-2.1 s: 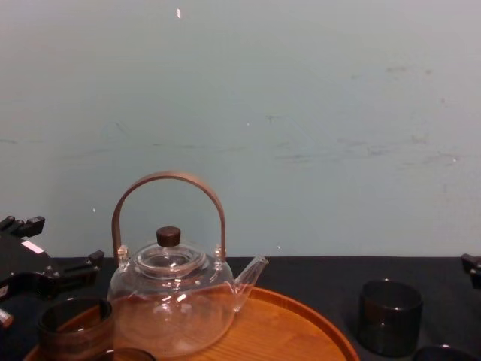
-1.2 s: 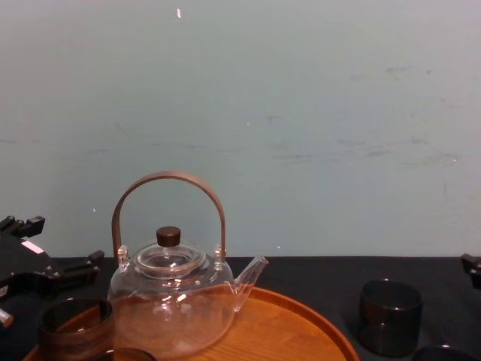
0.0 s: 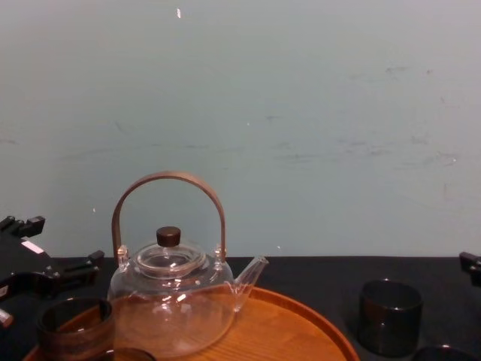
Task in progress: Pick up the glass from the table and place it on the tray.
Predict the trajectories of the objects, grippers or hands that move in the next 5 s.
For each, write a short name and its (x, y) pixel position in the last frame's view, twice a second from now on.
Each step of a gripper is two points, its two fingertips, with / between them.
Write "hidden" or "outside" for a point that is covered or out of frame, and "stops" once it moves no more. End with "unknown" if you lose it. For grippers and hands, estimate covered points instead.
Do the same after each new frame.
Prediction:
right gripper: (462, 260)/(479, 243) (470, 265)/(479, 247) outside outside outside outside outside (455, 359)/(471, 348) (440, 359)/(458, 350) (435, 359)/(453, 350) (434, 359)/(453, 349)

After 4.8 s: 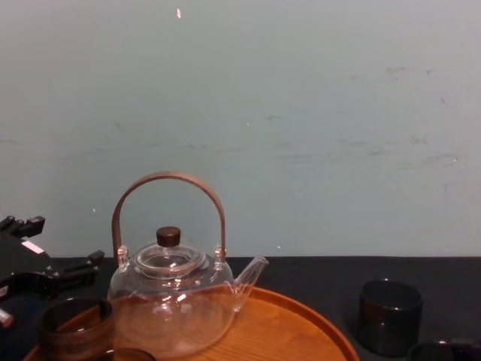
dark tinted glass: (443, 353) (444, 352) (442, 340) (418, 322) (360, 320) (303, 326) (277, 337) (272, 346) (270, 352) stops
right gripper: (434, 359)/(452, 350) (435, 359)/(454, 347) (433, 349)/(453, 322) (408, 328)/(426, 284) (347, 327)/(365, 279) (288, 341)/(308, 290) (260, 357)/(283, 312) (255, 359)/(279, 333) (254, 359)/(277, 347) (254, 359)/(278, 354) (254, 359)/(280, 356)

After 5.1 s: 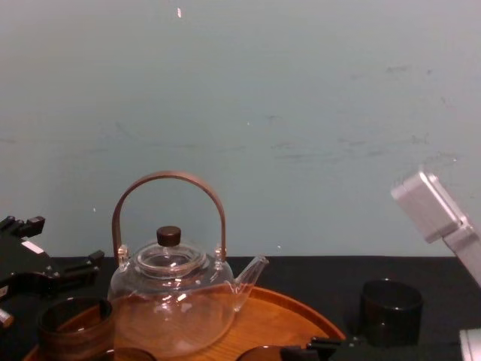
right gripper: (254, 359)/(281, 356) (254, 359)/(281, 356) (303, 359)/(329, 340) (352, 359)/(377, 325) (404, 333)/(435, 294) (422, 314)/(464, 287) (419, 317)/(462, 293) (399, 325)/(443, 299) (380, 322)/(423, 298) (371, 318)/(408, 295) (364, 314)/(400, 292)

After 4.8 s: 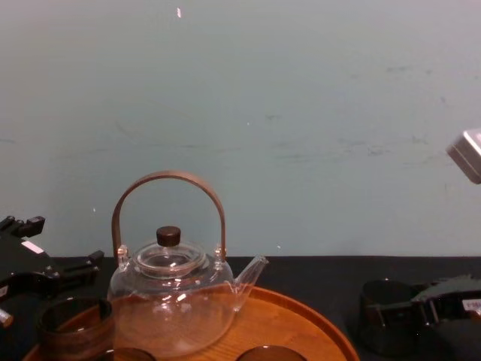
dark tinted glass: (389, 317) (389, 317) (392, 316) (392, 291) (392, 266) (357, 254) (315, 252) (296, 276) (291, 298) (293, 308) (295, 319)
right gripper: (366, 315)/(402, 293) (362, 312)/(397, 291) (363, 311)/(395, 292) (367, 286)/(399, 265) (371, 261)/(402, 239) (337, 248)/(371, 225) (295, 246)/(331, 221) (274, 273)/(311, 245) (268, 296)/(305, 266) (270, 308)/(307, 278) (271, 319)/(309, 289)

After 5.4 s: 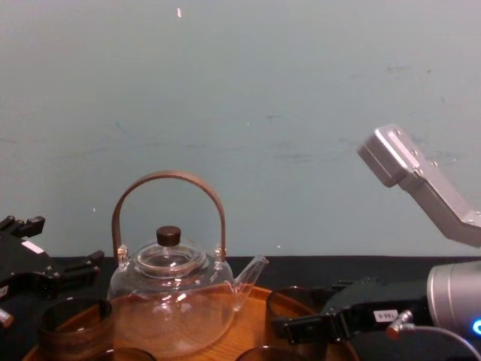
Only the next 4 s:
right gripper: (273, 328)/(310, 298) (273, 330)/(312, 299) (272, 331)/(313, 298) (282, 329)/(323, 295) (333, 317)/(369, 280) (382, 300)/(415, 261) (414, 250)/(459, 226) (428, 244)/(479, 228) (428, 260)/(479, 244)

